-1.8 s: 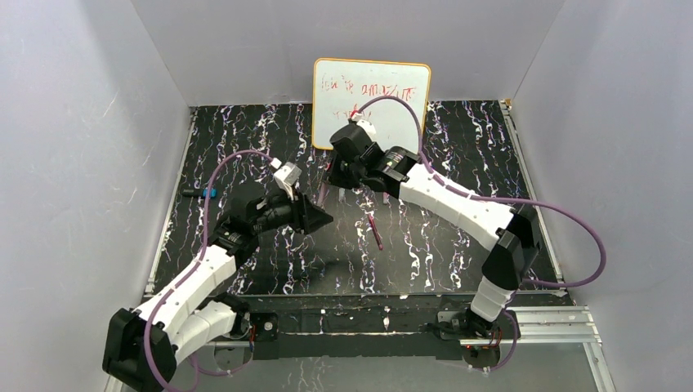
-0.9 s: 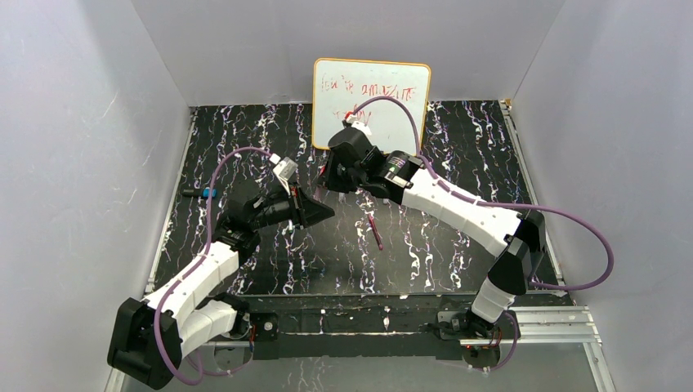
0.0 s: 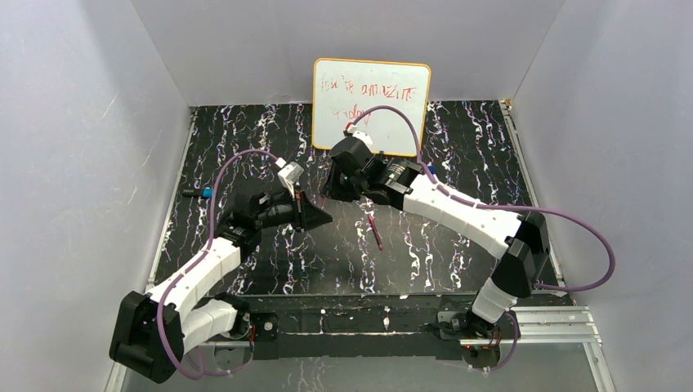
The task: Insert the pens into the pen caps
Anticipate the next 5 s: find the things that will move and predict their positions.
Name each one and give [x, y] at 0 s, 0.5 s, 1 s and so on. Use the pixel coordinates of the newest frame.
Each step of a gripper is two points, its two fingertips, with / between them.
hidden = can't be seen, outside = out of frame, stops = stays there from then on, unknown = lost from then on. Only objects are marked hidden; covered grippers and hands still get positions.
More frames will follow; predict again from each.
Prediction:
pink highlighter pen with orange tip: [324, 192] [323, 196] [322, 200] [321, 202] [321, 203] [321, 204] [321, 204] [320, 206] [319, 208] [317, 204] [322, 173]
robot's left gripper: [331, 217]/[332, 217] [326, 214]/[333, 217] [312, 210]/[322, 212] [247, 212]/[258, 203] [248, 212]/[260, 204] [249, 211]/[260, 203] [249, 211]/[260, 202] [250, 211]/[261, 202] [250, 211]/[261, 202] [250, 211]/[261, 202] [261, 198]/[269, 193]
robot's right gripper: [323, 192]/[325, 193] [324, 192]/[324, 192] [325, 197]/[336, 198] [319, 147]/[335, 138] [315, 187]/[322, 174] [312, 202]/[315, 192] [313, 202]/[316, 194] [312, 204]/[315, 197] [311, 209]/[313, 205] [311, 207]/[312, 205] [313, 182]/[315, 180]

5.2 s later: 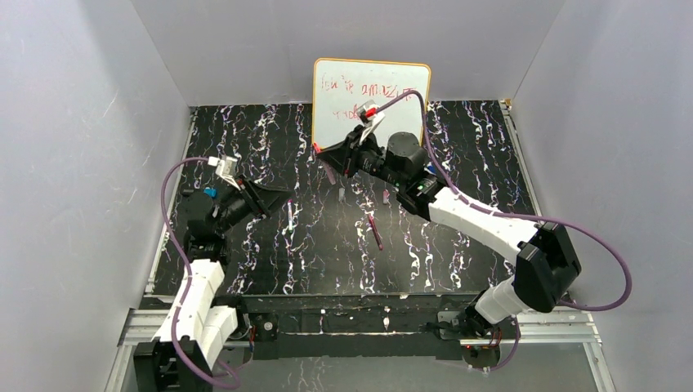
pink highlighter pen with orange tip: [324, 162] [318, 169] [310, 174] [308, 178] [310, 178] [312, 176] [309, 177] [306, 176] [303, 175] [303, 178] [306, 186]
robot's left gripper: [287, 188]/[292, 190] [303, 183]/[309, 189] [312, 184]/[317, 191] [315, 185]/[321, 192] [316, 194]/[320, 201] [317, 182]/[320, 189] [316, 184]/[320, 189] [318, 185]/[320, 188] [318, 185]/[320, 187] [320, 189]/[320, 190] [322, 199]/[322, 199]
robot's right gripper: [318, 152]/[320, 151] [312, 156]/[314, 155] [302, 163]/[303, 162] [297, 168]/[298, 167] [302, 164]/[304, 163] [304, 165]/[304, 164] [300, 166]/[301, 165] [297, 164]/[298, 163] [295, 165]/[296, 164] [295, 164]/[296, 163] [304, 169]/[311, 160]

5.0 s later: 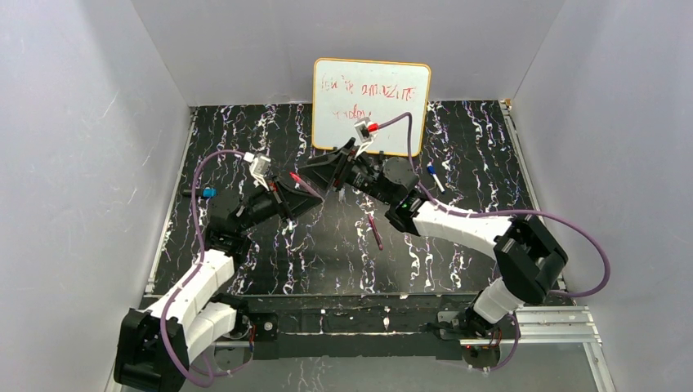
robot's right gripper: [299, 166]/[307, 159] [302, 180]/[308, 170] [300, 187]/[304, 179] [300, 182]/[300, 182] [296, 182]/[296, 182] [296, 182]/[296, 182] [300, 187]/[300, 187] [307, 177]/[307, 177] stops

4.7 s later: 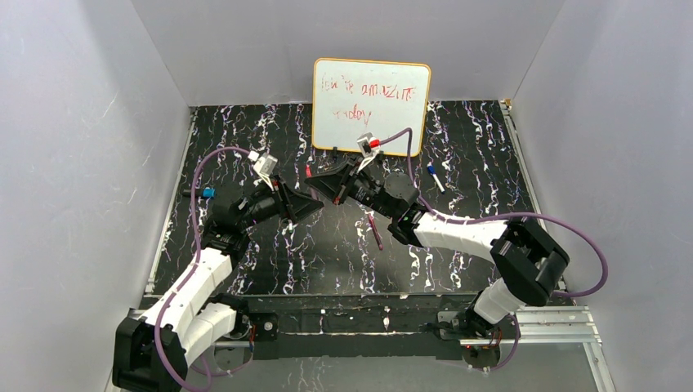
pink highlighter pen with orange tip: [311, 183] [310, 186] [310, 190] [313, 199] [306, 201] [301, 202] stops
robot's left gripper: [318, 198]/[323, 202] [321, 198]/[322, 199] [321, 204]/[322, 204] [318, 215]/[319, 215] [308, 215]/[309, 215] stops
robot's right gripper: [308, 176]/[308, 176] [306, 177]/[306, 177] [305, 182]/[309, 179] [365, 154]/[389, 158] [376, 152]/[402, 157] [392, 172]/[411, 175] [379, 189]/[393, 190] [378, 192]/[388, 192] [382, 191]/[385, 191] [383, 193]/[384, 193] [389, 194]/[390, 194]

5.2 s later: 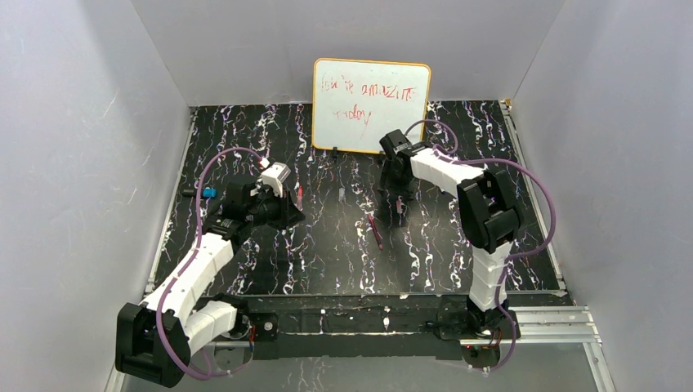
translucent pink pen cap: [398, 205] [398, 205] [398, 205] [398, 205] [398, 206] [399, 210] [401, 214] hidden hidden [429, 200] hidden
robot's right gripper: [385, 194]/[403, 199] [383, 179]/[402, 181] [359, 164]/[376, 163] [385, 183]/[402, 182] [380, 198]/[394, 199] [375, 207]/[388, 209] [381, 206]/[395, 209] [388, 203]/[402, 207] [409, 198]/[423, 202] [427, 197]/[439, 202] [435, 199]/[437, 200]

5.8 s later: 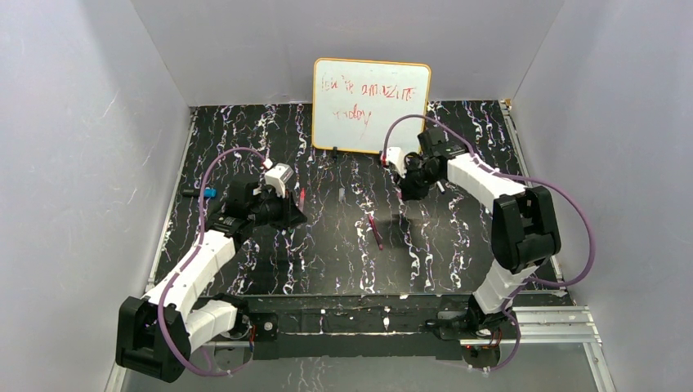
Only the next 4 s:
robot's right gripper: [402, 198]/[402, 196] [396, 220]/[396, 216] [390, 201]/[394, 177] [380, 158]/[405, 161] [418, 197]/[424, 216] [407, 205]/[409, 220] [401, 207]/[402, 218] [401, 216]/[401, 223] [400, 219]/[400, 221]

